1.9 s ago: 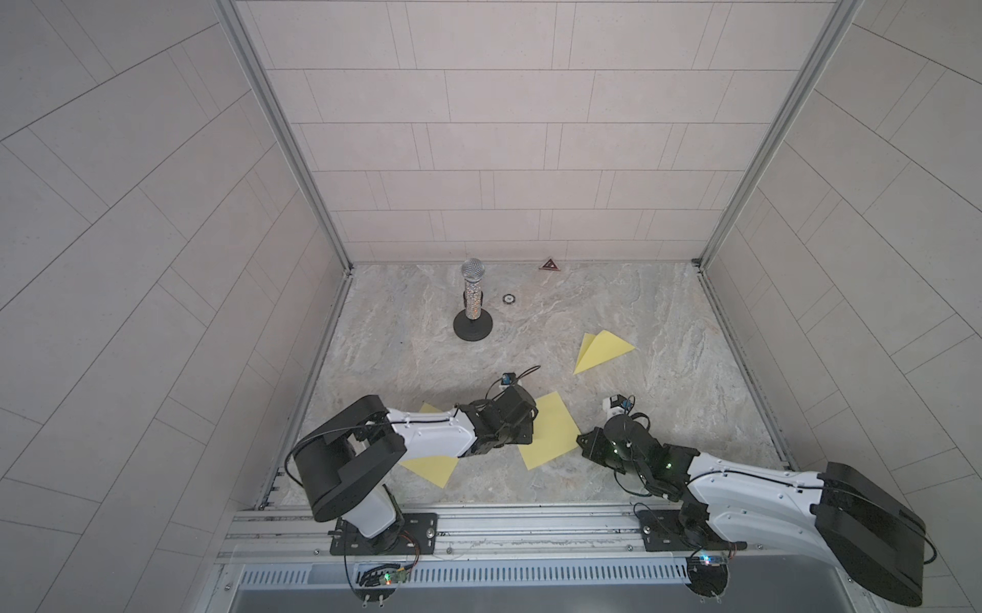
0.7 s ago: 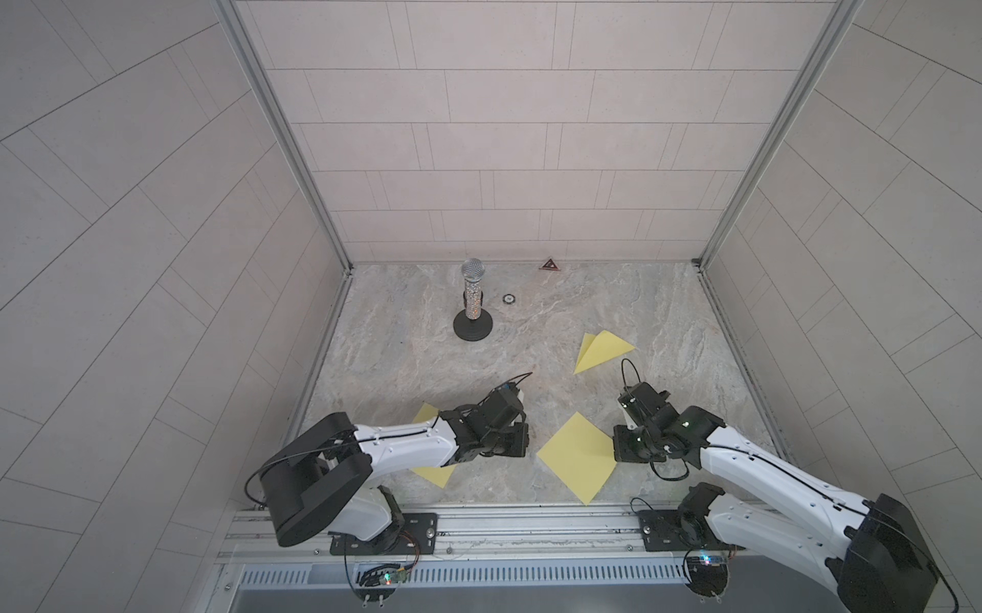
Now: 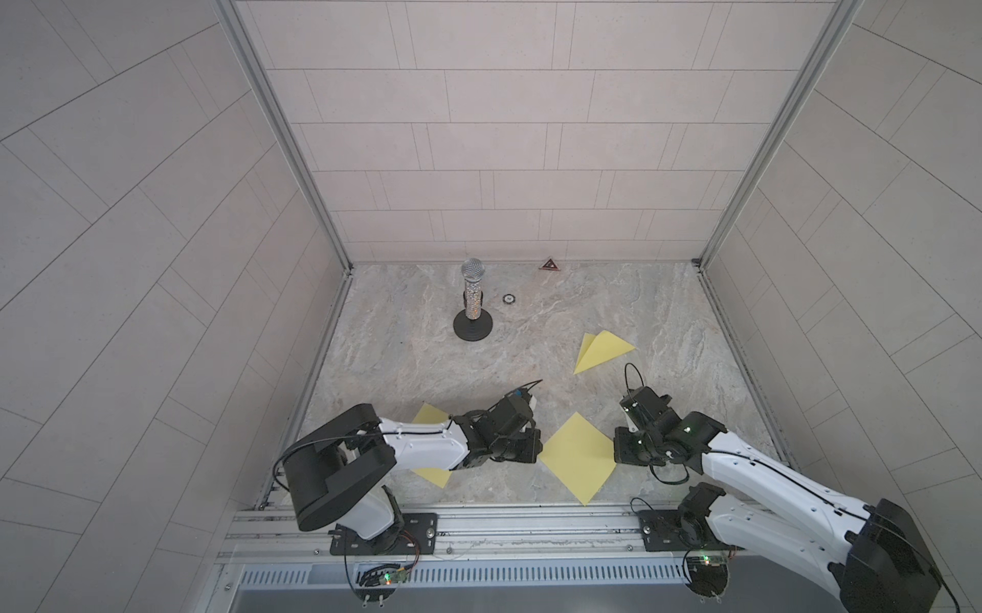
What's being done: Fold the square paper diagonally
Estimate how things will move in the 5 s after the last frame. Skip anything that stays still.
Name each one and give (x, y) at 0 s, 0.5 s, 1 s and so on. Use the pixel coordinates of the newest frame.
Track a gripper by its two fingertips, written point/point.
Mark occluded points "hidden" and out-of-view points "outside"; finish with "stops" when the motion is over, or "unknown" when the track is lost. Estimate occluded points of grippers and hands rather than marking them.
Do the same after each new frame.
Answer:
yellow paper sheet: (580, 455) (580, 455) (580, 455) (572, 451) (567, 448) (566, 447) (565, 446) stops
right gripper: (615, 446)/(617, 457) (615, 447)/(616, 457) (614, 449)/(615, 457) (569, 441)/(572, 446) (550, 439)/(552, 444) (546, 440)/(548, 445) stops

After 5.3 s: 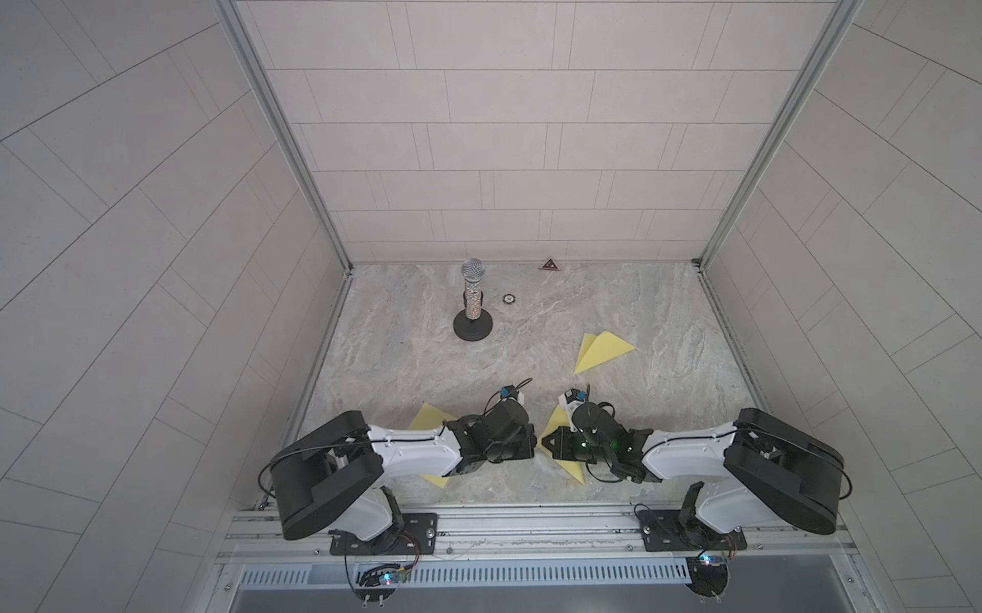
right gripper: (540, 440)/(542, 444) (540, 440)/(542, 444) (540, 440)/(542, 444) (541, 439)/(543, 443) (546, 433)/(548, 438) (551, 427)/(554, 433) (566, 420)/(569, 426) (565, 434)/(568, 440) (551, 428)/(552, 434) (554, 429)/(557, 434) (559, 429)/(560, 434)

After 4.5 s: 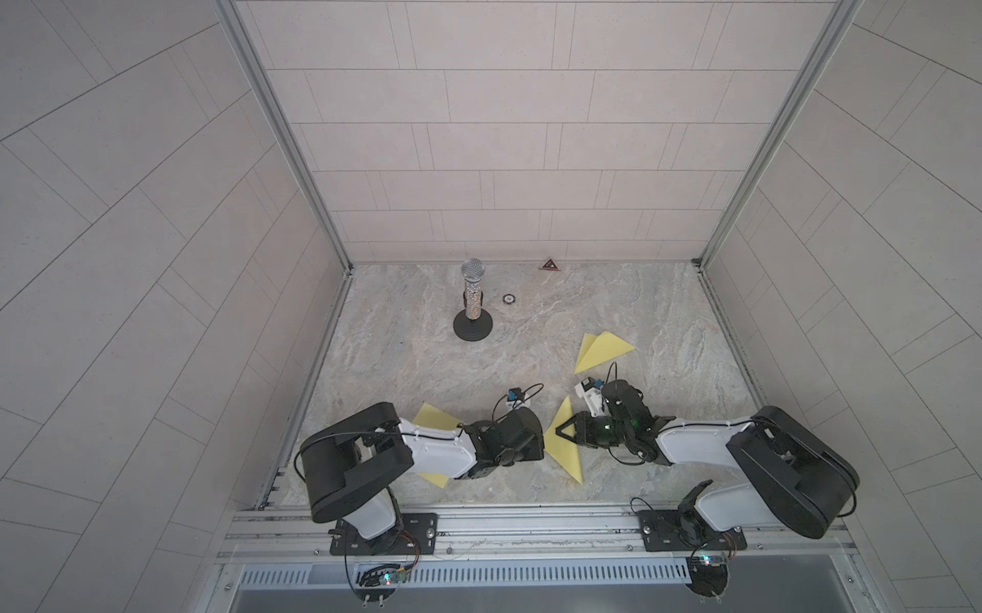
right gripper: (554, 429)/(557, 434) (559, 429)/(560, 434) (560, 425)/(562, 430) (560, 419)/(562, 424) (560, 412)/(561, 417) (559, 405)/(560, 409) (557, 399)/(559, 404) (557, 395)/(558, 400) (557, 392)/(558, 396) (564, 394)/(566, 399) (570, 407)/(571, 412)

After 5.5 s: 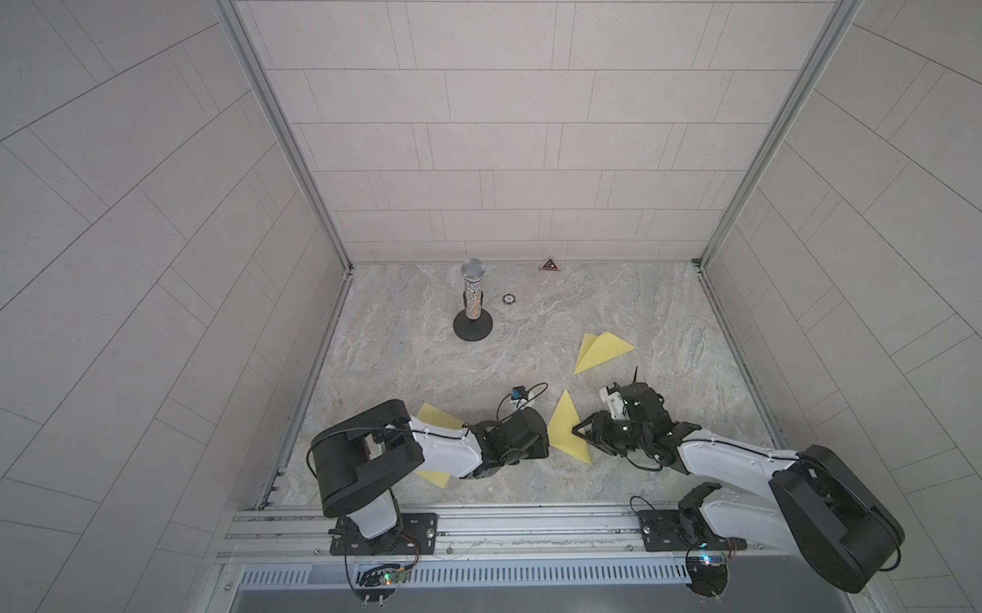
right gripper: (571, 429)/(572, 434) (572, 434)/(573, 438) (568, 434)/(569, 438) (575, 445)/(577, 450) (581, 449)/(582, 453) (580, 450)/(582, 455) (581, 454)/(583, 458) (580, 458)/(582, 463) (577, 457)/(578, 461) (578, 460)/(580, 464) (573, 450)/(576, 455)

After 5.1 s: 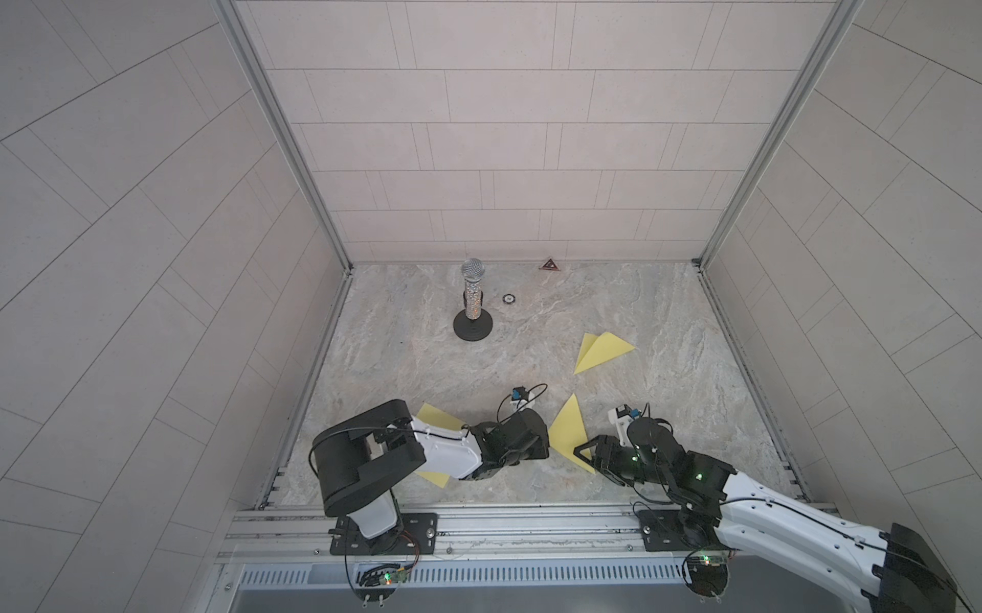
yellow paper sheet: (572, 435) (572, 435) (568, 434) (591, 411) (638, 382) (660, 371) (653, 345) stops
yellow paper sheet: (434, 444) (434, 444) (434, 444) (434, 444) (434, 444) (434, 444) (434, 444) (434, 444) (434, 444) (454, 435) (498, 434)
left gripper: (548, 440)/(546, 451) (548, 440)/(546, 451) (546, 441)/(545, 452) (535, 435)/(530, 455) (515, 425)/(509, 452) (501, 427)/(496, 454) (487, 427)/(486, 449) (482, 430)/(479, 447) (468, 428)/(467, 441) (483, 424)/(481, 435) (525, 425)/(523, 436)
right gripper: (572, 449)/(575, 454) (564, 439)/(565, 444) (567, 435)/(569, 440) (591, 412)/(593, 419) (635, 386)/(637, 396) (656, 370)/(659, 378) (650, 347)/(655, 357) (645, 354)/(657, 377) (616, 365)/(625, 381) (609, 396)/(617, 410) (609, 418)/(618, 432)

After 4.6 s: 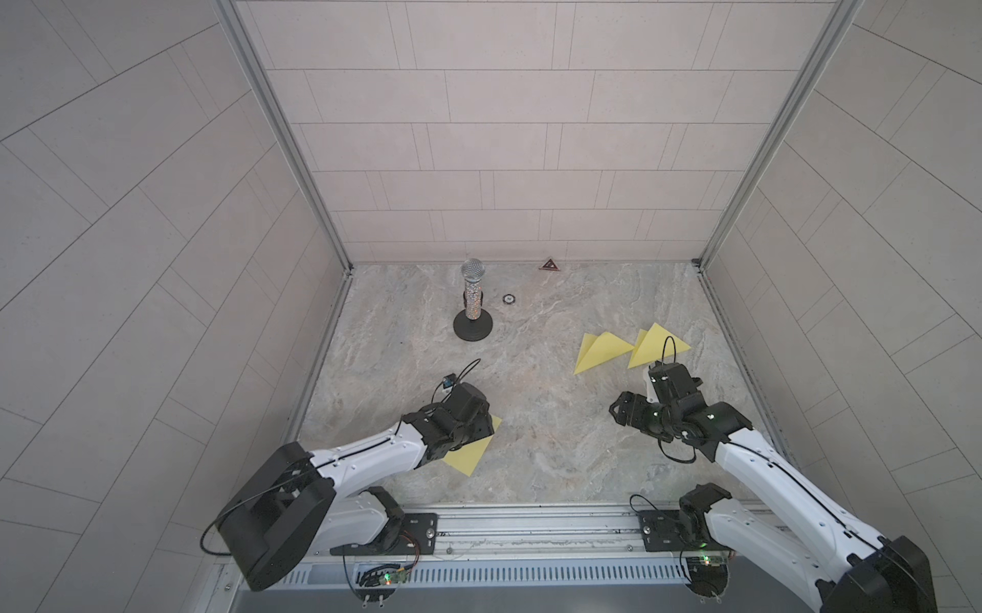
yellow paper sheet: (462, 432) (511, 435) (508, 438) (508, 438) (507, 437) (504, 435) (502, 434) (497, 433) (495, 431) (497, 430) (503, 432)
left gripper: (489, 423)/(488, 434) (539, 426)/(535, 437) (513, 426)/(511, 439) (496, 432)/(495, 443) stops
right gripper: (609, 406)/(617, 420) (609, 423)/(618, 437) (588, 429)/(597, 441) (559, 435)/(567, 445) (535, 432)/(541, 440) (519, 426)/(522, 431) (514, 425)/(516, 429) (511, 418)/(513, 423) (510, 424)/(513, 430) (506, 424)/(509, 430) (497, 415)/(499, 421)

